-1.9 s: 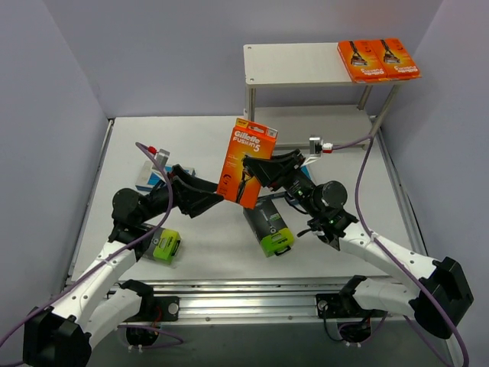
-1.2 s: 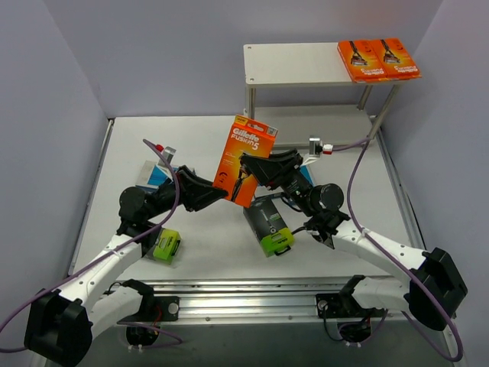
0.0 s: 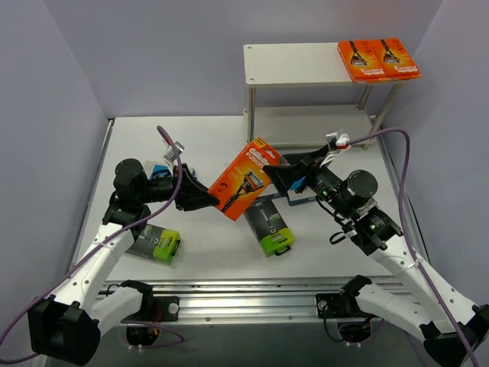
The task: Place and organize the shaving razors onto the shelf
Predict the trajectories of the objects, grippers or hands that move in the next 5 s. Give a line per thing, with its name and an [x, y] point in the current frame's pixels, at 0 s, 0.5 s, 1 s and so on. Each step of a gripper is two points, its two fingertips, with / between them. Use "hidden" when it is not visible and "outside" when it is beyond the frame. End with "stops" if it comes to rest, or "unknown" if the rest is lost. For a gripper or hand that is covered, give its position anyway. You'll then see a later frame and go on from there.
orange Gillette razor box: [244, 179] [251, 185] [254, 191] [256, 191] [256, 189] [256, 184] [256, 177] [254, 172] [253, 170] [252, 169] [262, 184]
robot's left gripper: [219, 196]/[219, 200] [222, 198]/[223, 202] [228, 205]/[229, 208] [227, 201]/[228, 205] [227, 201]/[228, 205] [226, 183]/[227, 185] [229, 168]/[231, 169] [230, 159]/[231, 160] [234, 152]/[235, 152] [228, 144]/[236, 145] [207, 147]/[220, 145]
robot's right gripper: [265, 166]/[285, 155] [277, 167]/[295, 156] [275, 174]/[284, 164] [278, 183]/[283, 177] [278, 186]/[282, 181] [278, 185]/[281, 181] [277, 186]/[281, 183] [274, 184]/[277, 183] [274, 181]/[277, 181] stops

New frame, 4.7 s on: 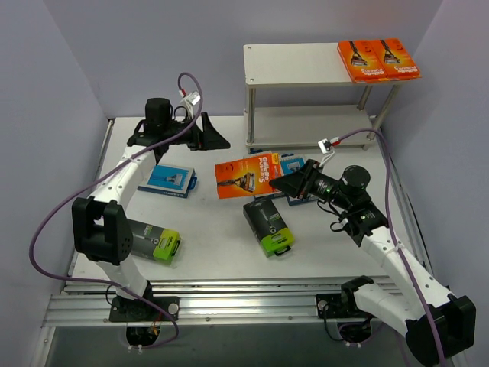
orange Gillette razor box: [249, 176] [273, 192] [293, 206] [293, 208] [293, 208] [293, 208] [292, 209] [285, 208] [286, 192] [276, 171] [264, 167]
black and green razor box: [269, 226] [269, 226] [269, 226] [269, 226] [269, 226] [269, 226] [268, 226] [260, 228] stops
robot's left gripper: [219, 145]/[230, 144] [199, 151]/[213, 149] [205, 157]/[218, 157] [209, 159]/[222, 160] [210, 160]/[223, 161] [211, 161]/[224, 161] [211, 162]/[224, 162] [211, 162]/[224, 162] [213, 161]/[225, 161] [234, 166]/[240, 165] [257, 181]/[259, 181]
robot's right gripper: [270, 182]/[273, 181] [272, 171]/[274, 170] [276, 169]/[285, 169] [301, 190]/[317, 197] [298, 199]/[314, 205] [292, 200]/[307, 204] [289, 205]/[303, 210] [290, 205]/[295, 207] [293, 187]/[297, 189] [285, 168]/[289, 170] [270, 158]/[273, 160]

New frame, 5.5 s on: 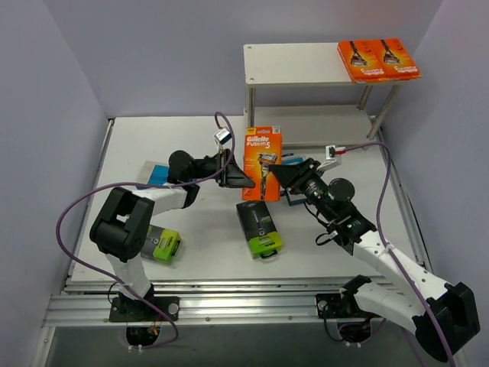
orange Gillette razor box: [262, 164] [251, 157] [261, 189] [267, 211] [267, 218] [265, 218] [262, 220] [258, 221] [263, 210] [264, 177] [259, 155]
robot's left gripper: [255, 184]/[254, 183] [244, 171]/[244, 172] [250, 207]/[251, 209] [251, 223]/[253, 225] [250, 229]/[251, 232] [248, 228]/[249, 231] [243, 229]/[245, 234] [235, 218]/[242, 229] [215, 195]/[228, 204] [204, 187]/[219, 192] [220, 176]/[228, 175]
robot's right gripper: [272, 166]/[276, 167] [287, 159]/[300, 161] [297, 148]/[308, 144] [289, 174]/[299, 168] [281, 188]/[289, 182] [274, 198]/[279, 192] [272, 200]/[274, 196] [271, 203]/[273, 199] [278, 193]/[281, 190] [285, 166]/[289, 166] [282, 152]/[285, 155]

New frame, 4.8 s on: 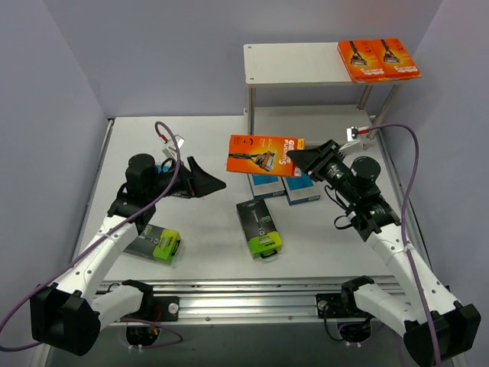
orange Gillette razor box: [265, 156] [245, 151] [236, 154] [232, 158] [227, 156] [228, 157] [228, 158] [230, 159] [232, 160] [241, 156] [272, 119]
robot's left gripper: [214, 183]/[225, 183] [232, 172]/[237, 171] [228, 164]/[232, 162] [215, 154]/[217, 152] [212, 149]/[212, 149] [213, 150]/[213, 150] [215, 147]/[215, 147] [217, 148]/[217, 147] [217, 150]/[217, 149] [207, 150]/[212, 149] [183, 159]/[198, 160]
robot's right gripper: [288, 153]/[291, 155] [269, 152]/[272, 154] [258, 157]/[261, 159] [252, 163]/[255, 165] [245, 164]/[249, 166] [235, 171]/[239, 172] [233, 175]/[238, 176] [233, 179]/[238, 179] [236, 180]/[239, 180] [247, 175]/[250, 175] [275, 140]/[279, 142]

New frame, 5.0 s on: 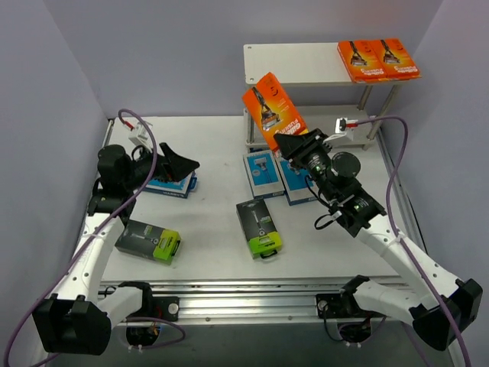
orange Gillette razor box: [275, 115] [305, 65] [324, 57] [327, 60] [330, 65] stops
robot's left gripper: [184, 162]/[199, 163] [188, 178]/[206, 180] [189, 180]/[207, 183] [189, 180]/[207, 184] [191, 181]/[208, 185] [192, 183]/[209, 186] [195, 187]/[211, 189] [195, 187]/[212, 190] [192, 188]/[210, 190] [185, 187]/[205, 189] [186, 187]/[205, 189]
robot's right gripper: [276, 135]/[280, 137] [301, 82]/[306, 86] [321, 72]/[325, 77] [325, 76]/[328, 81] [324, 70]/[330, 81] [323, 68]/[333, 84] [320, 70]/[331, 89] [320, 70]/[333, 90] [331, 80]/[344, 101] [360, 51]/[382, 65] [343, 55]/[363, 61]

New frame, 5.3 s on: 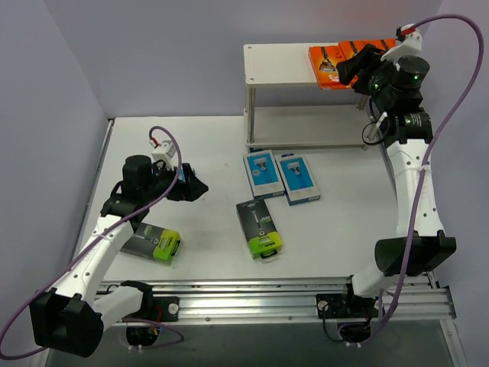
robot's left gripper: [188, 184]/[207, 187] [216, 135]/[235, 140] [218, 160]/[238, 168] [210, 167]/[230, 176] stops
robot's right gripper: [339, 64]/[357, 70] [336, 112]/[342, 114] [331, 105]/[334, 106] [321, 94]/[324, 95] [319, 91]/[322, 93] [317, 90]/[319, 91] [316, 84]/[319, 85] [316, 84]/[319, 85] [335, 88]/[339, 89] [374, 86]/[378, 88] [370, 86]/[373, 88]

